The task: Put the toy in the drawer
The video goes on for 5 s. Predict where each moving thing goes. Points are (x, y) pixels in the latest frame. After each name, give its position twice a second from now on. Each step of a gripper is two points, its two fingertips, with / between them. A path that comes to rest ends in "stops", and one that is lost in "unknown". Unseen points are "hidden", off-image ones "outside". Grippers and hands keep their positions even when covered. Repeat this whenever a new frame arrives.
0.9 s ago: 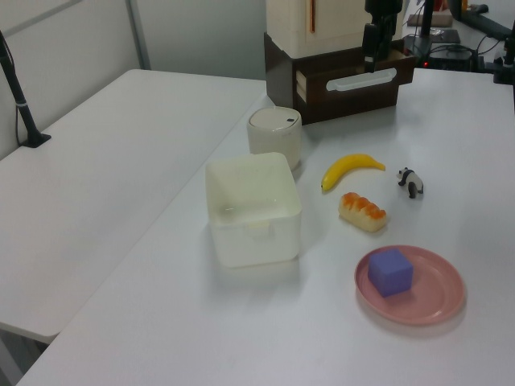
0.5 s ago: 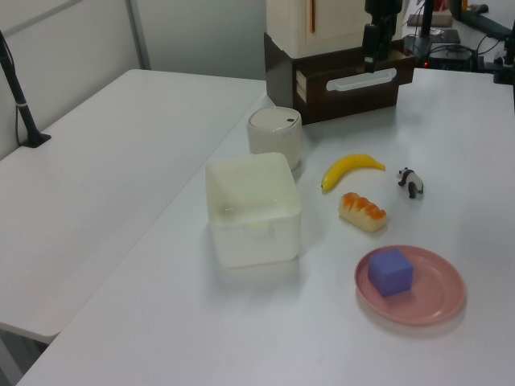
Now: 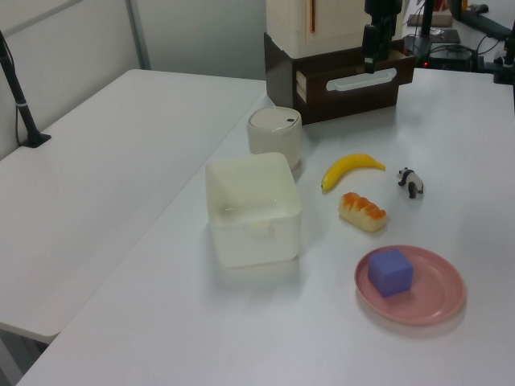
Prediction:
toy panda: (410, 182) (410, 182) (410, 182) (410, 182) (410, 182) (410, 182) (410, 182) (410, 182) (409, 183) (395, 154) (371, 91)
gripper: (382, 60)/(370, 72) (382, 60)/(369, 73) (382, 60)/(369, 73) (387, 63)/(374, 75) (411, 87)/(400, 101) (420, 116)/(407, 132) (423, 135)/(407, 150) (420, 166)/(401, 181) (413, 179)/(404, 186) (400, 155)/(392, 162) (372, 82)/(365, 88)

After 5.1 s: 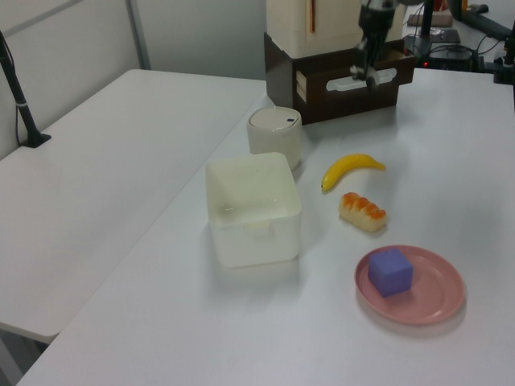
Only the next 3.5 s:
toy panda: (365, 76) (357, 59) (356, 52) (356, 54) hidden hidden hidden hidden
gripper: (368, 73)/(361, 79) (357, 53)/(352, 60) (355, 47)/(354, 55) (356, 47)/(355, 57) (356, 40)/(354, 59) (338, 50)/(332, 68) (346, 64)/(337, 81) (363, 66)/(351, 83)

